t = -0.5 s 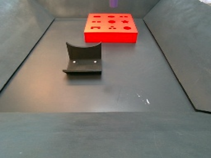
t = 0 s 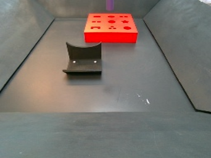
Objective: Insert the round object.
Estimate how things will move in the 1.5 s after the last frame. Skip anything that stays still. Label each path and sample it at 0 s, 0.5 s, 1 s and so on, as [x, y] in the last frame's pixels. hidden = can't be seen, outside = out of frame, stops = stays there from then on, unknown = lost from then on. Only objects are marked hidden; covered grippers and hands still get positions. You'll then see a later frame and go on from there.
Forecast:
purple round peg: [110, 5] [110, 8] [112, 11] [112, 11]

